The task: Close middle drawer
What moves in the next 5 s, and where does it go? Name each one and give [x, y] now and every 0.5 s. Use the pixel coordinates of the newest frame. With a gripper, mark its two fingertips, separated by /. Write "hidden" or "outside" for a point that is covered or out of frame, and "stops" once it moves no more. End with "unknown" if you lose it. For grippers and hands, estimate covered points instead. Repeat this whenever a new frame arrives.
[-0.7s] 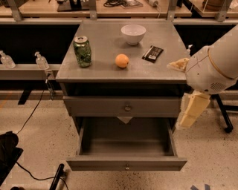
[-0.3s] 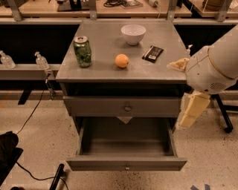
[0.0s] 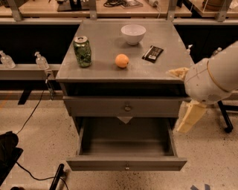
robot gripper with yellow fingers: [167, 73]/[178, 131] [161, 101]/[168, 155] [157, 113]/[164, 164] [154, 122]/[164, 172] [153, 148]/[160, 182] [153, 168]/[155, 184] [155, 172]/[155, 178] [150, 172]/[150, 177] [144, 173]/[144, 176] [140, 171]/[140, 175] [138, 167]/[137, 170]

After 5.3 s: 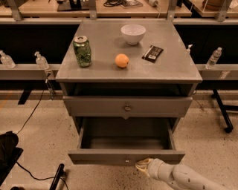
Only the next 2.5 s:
gray drawer with round knob: [126, 141] [127, 139] [126, 136] [126, 134] [126, 131] [127, 130]
robot gripper with yellow fingers: [136, 163]/[135, 166] [136, 158]/[135, 161] [137, 153]/[136, 156] [136, 147]/[135, 150] [136, 140]/[135, 142] [136, 135]/[135, 138]

